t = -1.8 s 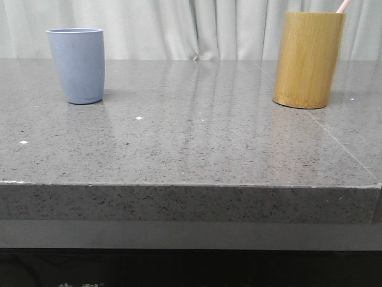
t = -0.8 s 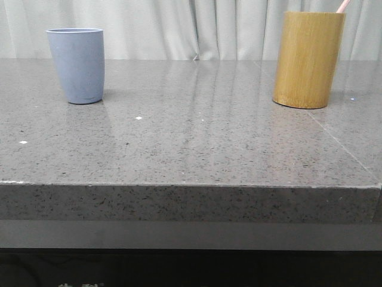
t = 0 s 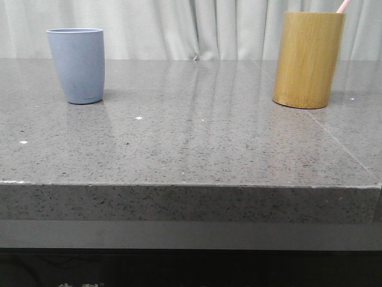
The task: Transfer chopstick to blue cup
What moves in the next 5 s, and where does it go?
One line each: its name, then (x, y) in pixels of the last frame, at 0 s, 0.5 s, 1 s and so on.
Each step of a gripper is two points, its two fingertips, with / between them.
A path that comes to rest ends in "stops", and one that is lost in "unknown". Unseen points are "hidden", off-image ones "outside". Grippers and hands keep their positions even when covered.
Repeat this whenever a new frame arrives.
blue cup: (78, 65) (78, 65) (78, 65) (78, 65) (78, 65) (77, 64) (90, 57) (170, 37) (194, 57) (194, 65) (193, 66)
black gripper: outside outside outside outside outside (38, 43)/(66, 40) (61, 40)/(68, 38) (141, 18)/(148, 17) (167, 41)/(174, 40) (168, 49)/(179, 47) outside

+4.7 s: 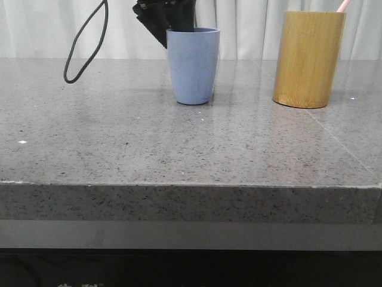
pink chopstick: (326, 33) (326, 33) (326, 33) (326, 33) (326, 33) hidden hidden (194, 5) (212, 20) (213, 27) (214, 30)

